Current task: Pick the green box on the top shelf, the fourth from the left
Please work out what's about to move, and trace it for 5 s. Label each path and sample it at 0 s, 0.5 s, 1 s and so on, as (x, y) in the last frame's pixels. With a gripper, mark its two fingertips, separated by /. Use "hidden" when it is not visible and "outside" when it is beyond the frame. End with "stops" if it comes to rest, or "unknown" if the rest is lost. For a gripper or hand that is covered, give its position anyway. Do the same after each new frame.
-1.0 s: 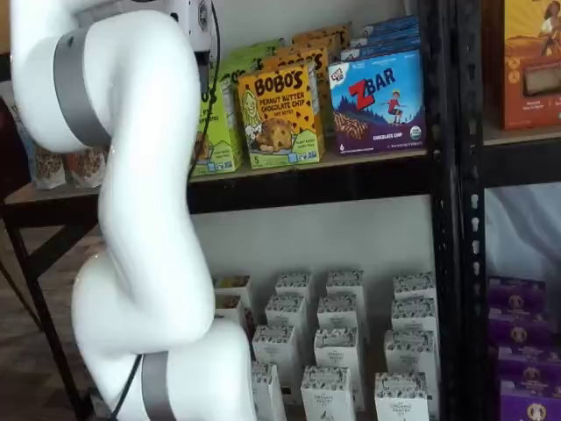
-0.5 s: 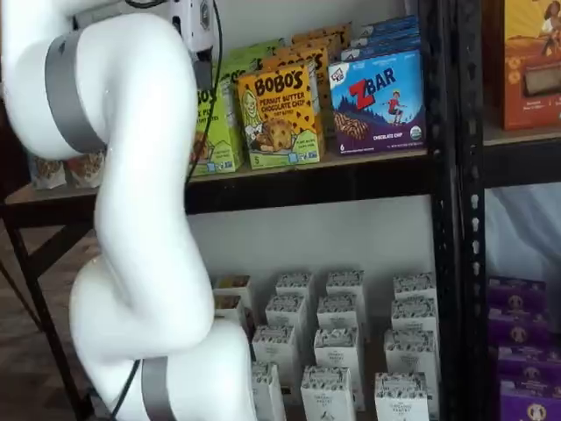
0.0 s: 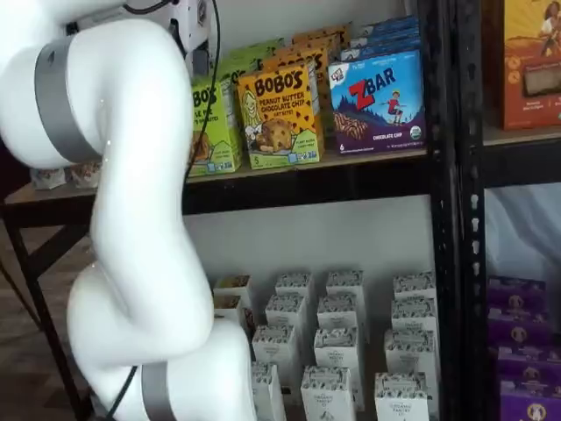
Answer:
robot gripper: (201, 76)/(145, 84) (206, 68)/(154, 78) (213, 72)/(164, 84) (218, 78)/(171, 94) (216, 81)/(177, 106) (208, 85)/(187, 114) (203, 87)/(191, 116) (200, 92)/(193, 115) (199, 99)/(194, 111) (198, 98)/(193, 109) (196, 95)/(190, 106)

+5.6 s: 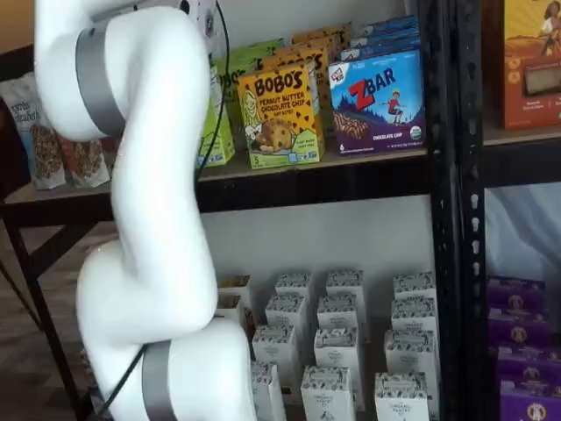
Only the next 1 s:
green Bobo's oat bites box: (195, 118) (196, 120) (201, 128)
robot gripper: (194, 91)/(188, 103) (196, 93)/(190, 104) (206, 102)/(201, 114)

